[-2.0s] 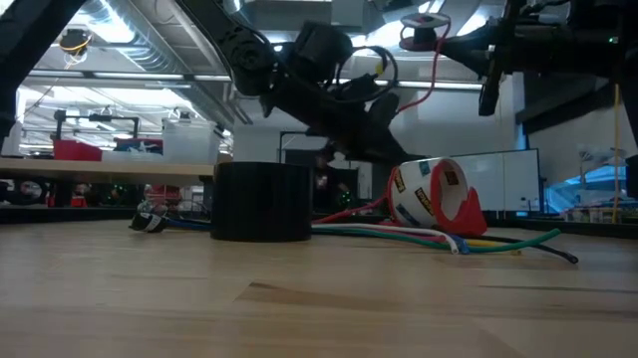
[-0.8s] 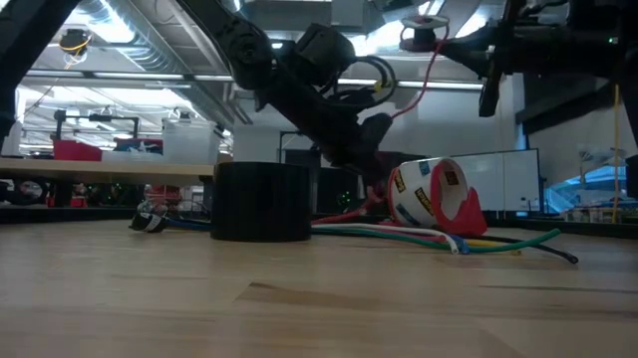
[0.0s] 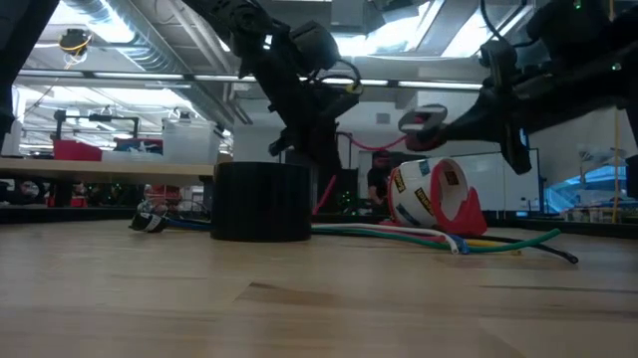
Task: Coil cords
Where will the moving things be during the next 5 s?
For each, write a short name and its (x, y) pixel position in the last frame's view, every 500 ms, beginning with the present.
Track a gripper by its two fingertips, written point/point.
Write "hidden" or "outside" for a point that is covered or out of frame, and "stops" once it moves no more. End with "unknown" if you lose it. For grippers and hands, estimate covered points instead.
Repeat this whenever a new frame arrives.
wire spool: (424, 127) (422, 138) (422, 157) (427, 151) (432, 146) (440, 145) (446, 146) (447, 144) (447, 140) (436, 133) (426, 128)
red cord: (341, 159) (344, 163) (367, 169) (365, 167) (363, 165) (383, 155) (400, 147) (409, 141) (421, 128) (408, 122) (412, 114)
robot's left gripper: (338, 173)/(338, 173) (344, 173)/(344, 173) (372, 156)/(372, 156) (379, 139)/(379, 139) (366, 151)/(366, 151) (382, 131)/(382, 131) (404, 97)/(404, 97) (410, 107)/(410, 107) (427, 66)/(427, 66) (436, 66)/(436, 66) (439, 62)/(439, 62)
robot's right gripper: (442, 137)/(442, 137) (441, 149)/(441, 149) (442, 169)/(442, 169) (428, 143)/(428, 143) (449, 150)/(449, 150) (461, 145)/(461, 145) (464, 147)/(464, 147) (467, 144)/(467, 144) (465, 141)/(465, 141) (451, 134)/(451, 134) (443, 131)/(443, 131)

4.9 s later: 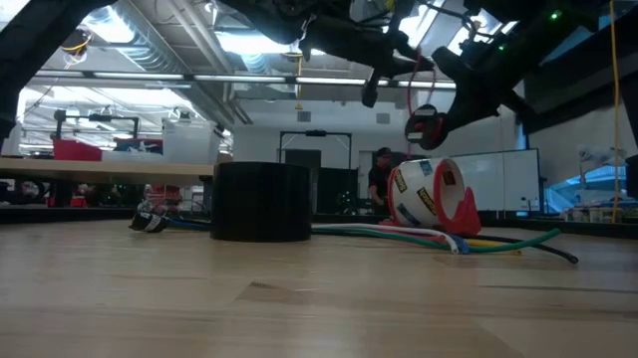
wire spool: (426, 127) (430, 132) (432, 133) (432, 133) (431, 131) (431, 124) (434, 122) (430, 122) (421, 109) (418, 91) (419, 86)
red cord: (410, 114) (421, 114) (422, 114) (422, 110) (423, 109) (429, 107) (436, 108) (434, 109) (427, 104) (428, 100) (424, 112)
robot's left gripper: (435, 65)/(435, 65) (447, 70)/(447, 70) (447, 72)/(447, 71) (446, 61)/(448, 56) (448, 71)/(453, 59) (444, 86)/(449, 76) (439, 82)/(445, 75) (438, 84)/(444, 80) (434, 96)/(439, 92) (445, 89)/(449, 85) (440, 97)/(444, 93)
robot's right gripper: (444, 130)/(444, 130) (446, 133)/(446, 133) (448, 134)/(448, 134) (448, 135)/(448, 135) (446, 130)/(446, 130) (447, 122)/(447, 122) (450, 124)/(450, 124) (446, 124)/(447, 124) (437, 108)/(437, 108) (433, 90)/(433, 90) (435, 87)/(435, 87)

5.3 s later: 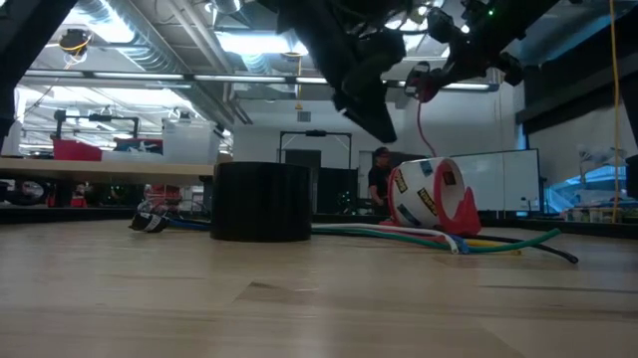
wire spool: (422, 83) (437, 78) (463, 79) (480, 77) (471, 56) (473, 47) (468, 42) (452, 35) (452, 28) (453, 21) (454, 18)
red cord: (424, 138) (435, 142) (452, 149) (459, 153) (450, 148) (456, 147) (453, 146) (445, 143) (445, 140) stops
robot's left gripper: (387, 142)/(391, 142) (382, 178)/(388, 176) (379, 185)/(385, 180) (417, 112)/(421, 100) (428, 126)/(437, 120) (442, 131)/(453, 125) (442, 133)/(453, 127) (440, 140)/(451, 134) (439, 142)/(450, 137) (437, 142)/(448, 137) (443, 140)/(453, 135)
robot's right gripper: (437, 85)/(437, 85) (446, 75)/(447, 75) (480, 74)/(481, 74) (493, 84)/(493, 85) (483, 64)/(483, 64) (483, 62)/(483, 62) (479, 56)/(479, 57) (461, 49)/(461, 50) (463, 33)/(463, 33) stops

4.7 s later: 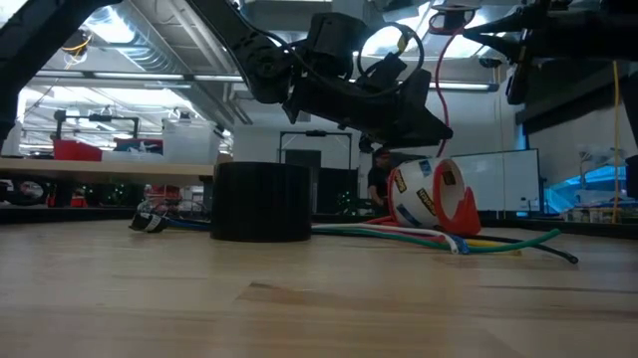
wire spool: (454, 18) (454, 18) (454, 18) (453, 20) (449, 51) (446, 98) (448, 130) (443, 147) (434, 157) (428, 154) (413, 127)
red cord: (445, 136) (445, 136) (445, 136) (438, 137) (407, 147) (376, 154) (366, 154) (364, 159) (379, 161) (390, 160) (396, 164)
robot's left gripper: (440, 141)/(451, 136) (447, 132)/(458, 126) (447, 131)/(456, 126) (445, 147)/(446, 147) (398, 168)/(398, 168) (371, 165)/(371, 165) (384, 135)/(384, 135) (371, 140)/(371, 140) (394, 132)/(394, 132) (407, 112)/(407, 112) (425, 102)/(425, 102)
robot's right gripper: (463, 33)/(463, 34) (463, 33)/(463, 34) (463, 33)/(463, 34) (463, 34)/(462, 35) (461, 59)/(461, 60) (465, 98)/(465, 99) (466, 149)/(467, 150) (467, 156)/(468, 156) (450, 161)/(451, 161) (436, 155)/(436, 155) (424, 129)/(424, 129)

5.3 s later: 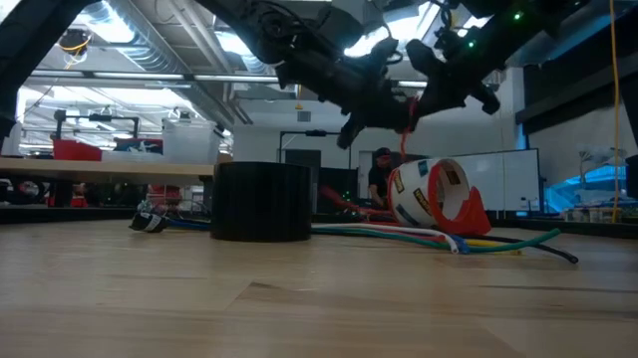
wire spool: (404, 111) (415, 93) (424, 111) (427, 130) (421, 119) (417, 109) (417, 107) (418, 106) (416, 108) (409, 116) (403, 123)
red cord: (400, 166) (381, 164) (368, 170) (358, 176) (360, 174) (352, 173) (350, 173) (349, 174) (348, 173) (345, 172) (342, 171)
robot's left gripper: (415, 128)/(415, 128) (398, 148)/(398, 148) (384, 159)/(384, 159) (371, 167)/(371, 167) (368, 168)/(374, 167) (353, 180)/(361, 180) (342, 192)/(350, 193) (352, 190)/(353, 190) (340, 176)/(340, 176) (338, 170)/(338, 170) (307, 176)/(307, 176)
robot's right gripper: (414, 116)/(415, 116) (431, 92)/(431, 92) (447, 106)/(447, 106) (445, 132)/(445, 132) (438, 126)/(438, 126) (433, 115)/(433, 115) (433, 111)/(433, 111) (434, 108)/(434, 108) (438, 115)/(438, 116) (428, 134)/(429, 134) (416, 134)/(416, 134)

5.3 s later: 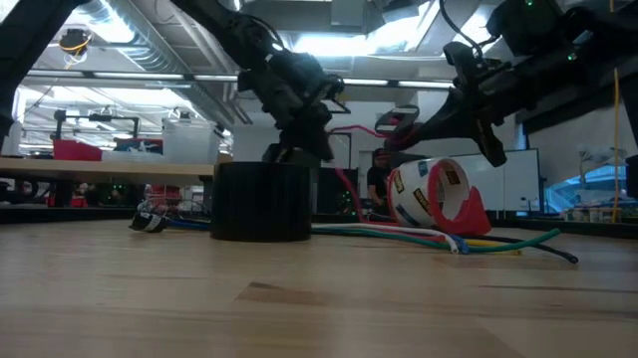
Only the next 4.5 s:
wire spool: (399, 127) (403, 133) (407, 139) (412, 145) (415, 150) (420, 143) (423, 146) (424, 154) (424, 157) (425, 160)
red cord: (340, 170) (356, 163) (372, 156) (388, 149) (398, 152) (387, 165) (387, 171) (388, 164) (386, 155) (384, 145)
robot's left gripper: (329, 161)/(329, 161) (341, 155)/(341, 155) (347, 140)/(347, 140) (367, 120)/(367, 120) (388, 128)/(388, 128) (368, 148)/(368, 148) (346, 165)/(346, 165) (371, 126)/(371, 126) (365, 113)/(365, 112) (386, 94)/(386, 94)
robot's right gripper: (417, 137)/(417, 137) (418, 139)/(418, 140) (426, 151)/(426, 151) (428, 152)/(429, 152) (433, 159)/(433, 159) (433, 150)/(433, 150) (441, 144)/(441, 144) (443, 167)/(443, 167) stops

